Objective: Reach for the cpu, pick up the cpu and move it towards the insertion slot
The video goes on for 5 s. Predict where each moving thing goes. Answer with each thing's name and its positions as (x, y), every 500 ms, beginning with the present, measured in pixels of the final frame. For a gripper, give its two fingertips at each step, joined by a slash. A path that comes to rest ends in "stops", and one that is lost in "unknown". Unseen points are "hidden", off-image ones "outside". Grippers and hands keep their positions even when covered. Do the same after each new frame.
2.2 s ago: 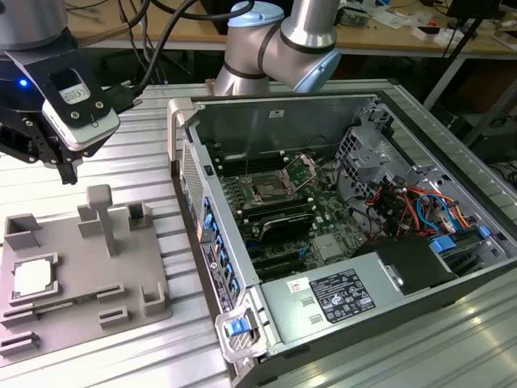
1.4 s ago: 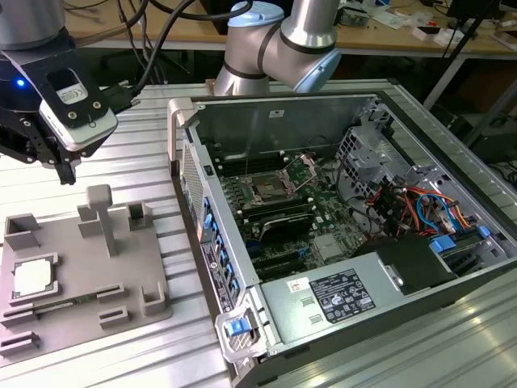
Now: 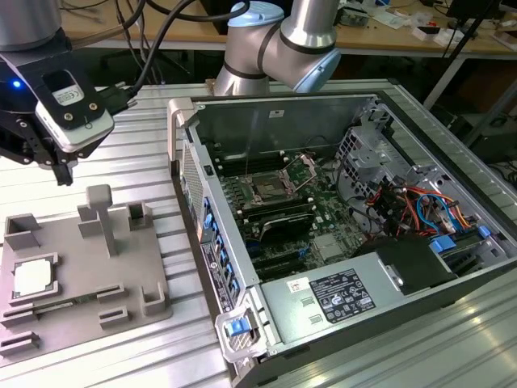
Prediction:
gripper: (67, 181)/(66, 181) (66, 181)/(66, 181) (66, 182)/(65, 182) (64, 182)/(64, 182) (62, 182)/(61, 182) (60, 182)/(59, 183) (59, 183)/(58, 183) (57, 183)/(56, 183) stops

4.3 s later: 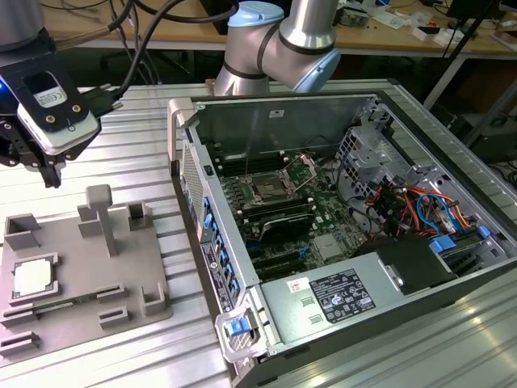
gripper: (55, 183)/(55, 183) (54, 184)/(53, 184) (52, 185)/(52, 185) (51, 185)/(50, 185) (50, 185)/(50, 185) (50, 185)/(50, 185) (47, 186)/(46, 186) (42, 186)/(41, 187) (41, 187)/(41, 187) (39, 187)/(39, 187) (35, 188)/(34, 188)

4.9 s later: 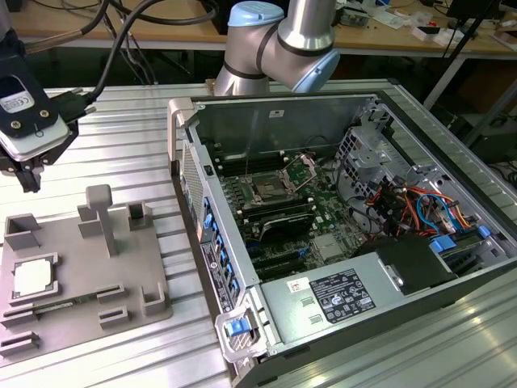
gripper: (36, 187)/(35, 188) (31, 188)/(31, 188) (28, 189)/(28, 189) (23, 191)/(23, 191) (25, 191)/(8, 193) (28, 191)/outside (17, 195)/outside (15, 199)/outside stops

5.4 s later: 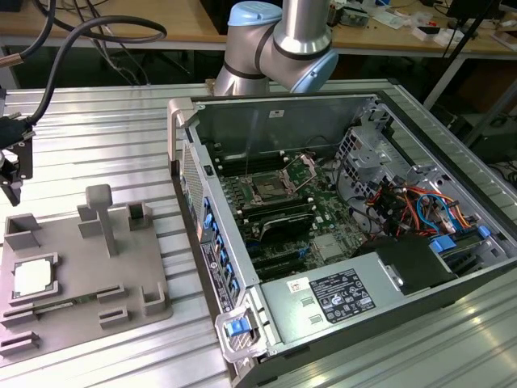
gripper: (16, 201)/outside (21, 199)/outside (22, 201)/outside (26, 206)/outside (30, 213)/outside (31, 216)/outside (33, 221)/outside (35, 227)/outside (37, 232)/outside stops

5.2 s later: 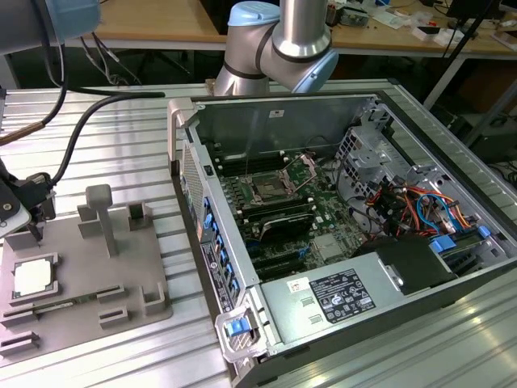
gripper: (38, 235)/outside (38, 236)/outside (35, 237)/outside (36, 238)/outside (36, 241)/outside (38, 244)/outside (40, 248)/outside (42, 251)/outside stops

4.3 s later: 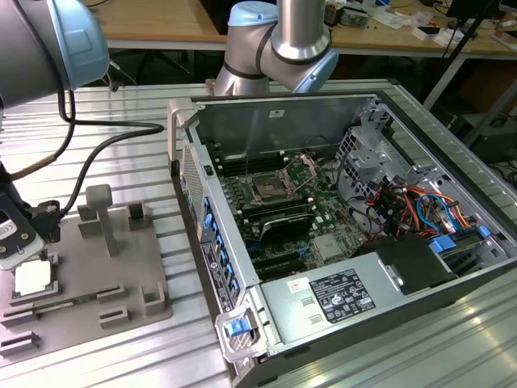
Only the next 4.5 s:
gripper: (44, 254)/outside (44, 254)/outside (44, 255)/outside (45, 257)/outside (47, 259)/(1, 269) (50, 260)/(4, 269) (52, 261)/(6, 271) (54, 263)/(8, 273) (55, 265)/(10, 274) (56, 266)/(12, 276)

